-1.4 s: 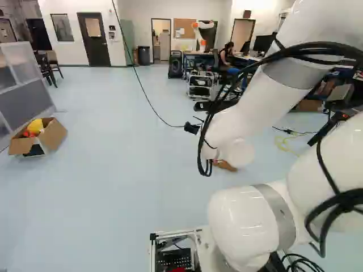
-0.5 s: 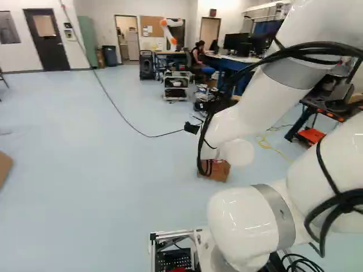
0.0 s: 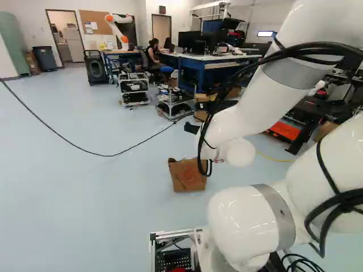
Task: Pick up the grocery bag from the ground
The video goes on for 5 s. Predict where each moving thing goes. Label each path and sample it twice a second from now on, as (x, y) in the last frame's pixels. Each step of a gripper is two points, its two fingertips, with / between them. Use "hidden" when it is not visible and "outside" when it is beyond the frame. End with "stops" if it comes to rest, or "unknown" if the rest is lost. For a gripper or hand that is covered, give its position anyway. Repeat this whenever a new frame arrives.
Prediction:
brown paper grocery bag: (188, 175) (189, 180) (189, 186) (189, 192) stops
black two-finger gripper: (207, 130)/(230, 130) (204, 126)/(226, 127) (201, 123)/(221, 124) (199, 119)/(217, 121) (193, 120)/(211, 121) (190, 123)/(208, 124) (188, 132)/(204, 132) (187, 142)/(202, 141) (186, 150)/(200, 146) (185, 159)/(198, 159) (184, 169)/(196, 171)

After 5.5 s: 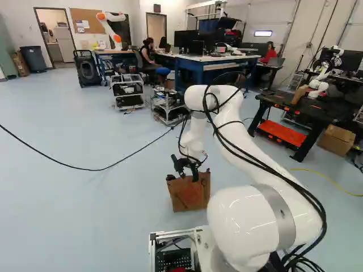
brown paper grocery bag: (189, 192) (189, 192) (189, 192) (189, 189) (189, 187) (189, 184) (189, 178) (189, 168) (188, 157) (188, 144) (187, 130)
black two-finger gripper: (183, 177)/(195, 181) (181, 179)/(195, 185) (182, 184)/(193, 187) (182, 183)/(191, 185) (183, 182)/(188, 182) (183, 180)/(187, 179) (184, 174)/(187, 174) (185, 164)/(189, 164) (186, 154)/(190, 154) (188, 142)/(192, 142) (191, 129)/(194, 129)

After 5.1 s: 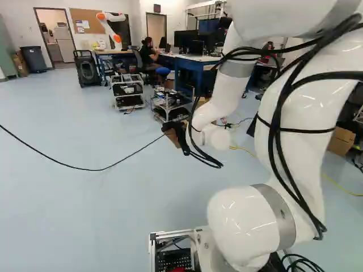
black two-finger gripper: (191, 127)/(195, 127) (192, 125)/(196, 125) (194, 122)/(197, 122) (195, 121)/(198, 121) (196, 120)/(199, 120) (197, 120)/(201, 120) (200, 120)/(203, 120) (202, 120)/(206, 120) (205, 122)/(209, 122) (208, 124)/(211, 124) (209, 125)/(213, 125)

